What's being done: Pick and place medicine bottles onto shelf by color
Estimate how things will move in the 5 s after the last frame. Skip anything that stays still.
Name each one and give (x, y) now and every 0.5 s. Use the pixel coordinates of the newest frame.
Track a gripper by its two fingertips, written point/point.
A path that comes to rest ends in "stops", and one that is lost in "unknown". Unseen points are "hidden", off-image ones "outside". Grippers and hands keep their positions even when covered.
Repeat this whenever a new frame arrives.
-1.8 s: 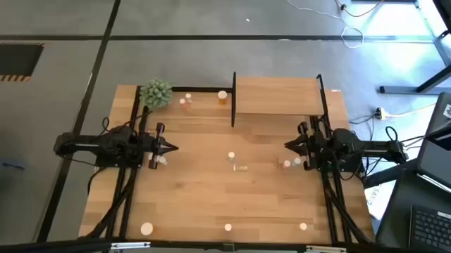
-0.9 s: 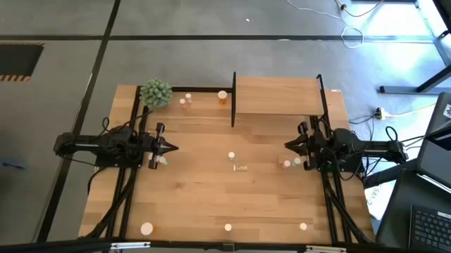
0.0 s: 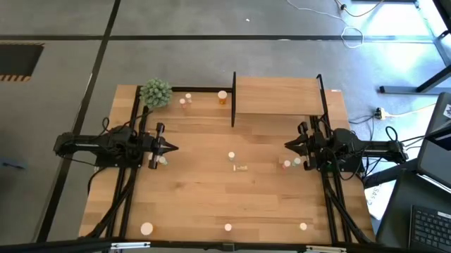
robot's left gripper: (179, 149)/(179, 149) (179, 149)/(179, 149) (179, 149)/(179, 149) (179, 149)/(179, 149) (179, 149)/(179, 149) (173, 130)/(173, 130) (178, 128)/(178, 128) (179, 125)/(179, 125) stops
robot's right gripper: (285, 146)/(285, 144) (291, 140)/(291, 139) (294, 111)/(294, 111) (300, 126)/(300, 126) (311, 139)/(311, 139) (308, 140)/(308, 139) (308, 142)/(309, 138) (308, 144)/(308, 137) (307, 160)/(307, 153) (301, 163)/(301, 156) (301, 163)/(301, 157)

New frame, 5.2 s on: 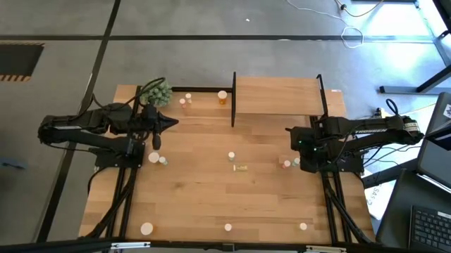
robot's left gripper: (180, 122)/(180, 122) (185, 128)/(185, 128) (189, 138)/(189, 138) stops

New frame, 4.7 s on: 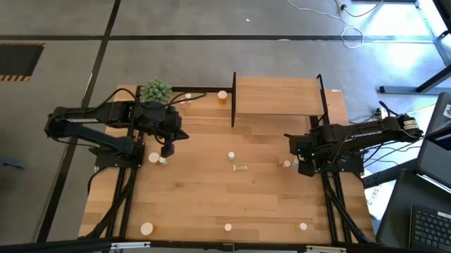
robot's left gripper: (189, 138)/(189, 138) (189, 138)/(189, 138) (189, 138)/(189, 138) (189, 138)/(189, 138) (189, 138)/(189, 138) (189, 138)/(189, 138) (189, 138)/(189, 138) (189, 138)/(189, 138) (189, 138)/(189, 138) (191, 137)/(191, 137) (205, 130)/(205, 130)
robot's right gripper: (300, 167)/(301, 158) (297, 166)/(298, 157) (296, 166)/(298, 158) (294, 166)/(296, 158) (296, 165)/(298, 157) (295, 165)/(298, 157) (295, 165)/(298, 158) (295, 163)/(296, 159) (296, 165)/(298, 161) (295, 156)/(297, 152) (299, 137)/(303, 133)

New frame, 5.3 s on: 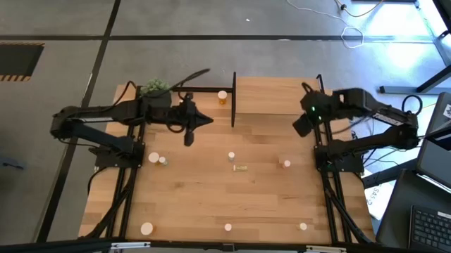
robot's left gripper: (214, 121)/(214, 121) (220, 111)/(220, 111) (226, 95)/(226, 95) (231, 98)/(231, 98) stops
robot's right gripper: (299, 119)/(304, 115) (298, 90)/(302, 87) (300, 83)/(305, 81) (303, 81)/(309, 80) (304, 81)/(309, 80) (303, 79)/(308, 78) (302, 79)/(307, 79) (300, 83)/(305, 82) (299, 84)/(305, 83) (299, 84)/(306, 83) (299, 80)/(306, 79)

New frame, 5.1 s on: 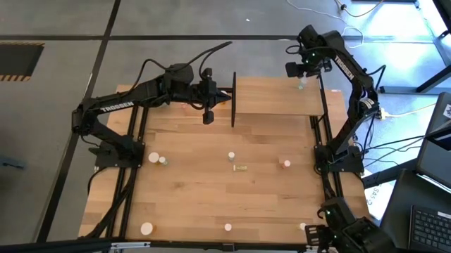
robot's left gripper: (231, 98)/(231, 98) (229, 100)/(229, 100) (223, 106)/(223, 106) (222, 116)/(222, 116) (221, 125)/(221, 125) (214, 130)/(214, 130) (213, 141)/(213, 141) (211, 145)/(211, 145) stops
robot's right gripper: (299, 77)/(306, 77) (300, 64)/(308, 62) (302, 80)/(306, 72) (294, 125)/(293, 116) (290, 154)/(289, 145) (276, 159)/(275, 151) (262, 162)/(260, 154) (251, 167)/(249, 160) (243, 171)/(242, 163) (240, 172)/(239, 164) (238, 172)/(238, 164)

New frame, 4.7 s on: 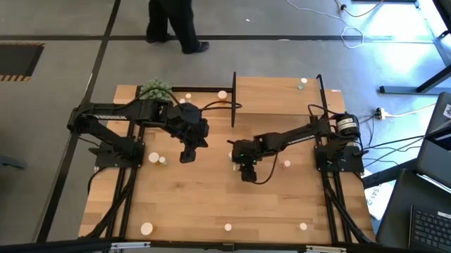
yellow medicine bottle with white cap: (240, 168) (240, 168) (240, 168) (240, 168) (240, 168) (240, 167) (241, 167) (242, 169) (242, 161) (244, 149) (251, 126)
robot's left gripper: (208, 146)/(208, 146) (208, 146)/(208, 146) (208, 146)/(208, 146) (208, 146)/(208, 146) (208, 146)/(208, 146) (208, 146)/(208, 146) (208, 146)/(208, 146) (208, 146)/(208, 146) (208, 146)/(208, 146) (211, 146)/(211, 146) (223, 138)/(223, 138)
robot's right gripper: (239, 171)/(239, 164) (238, 172)/(238, 165) (238, 171)/(238, 164) (238, 171)/(238, 164) (239, 172)/(238, 165) (239, 171)/(239, 167) (240, 172)/(239, 167) (240, 173)/(240, 169) (240, 169)/(241, 164) (241, 151)/(242, 146) (244, 125)/(246, 120)

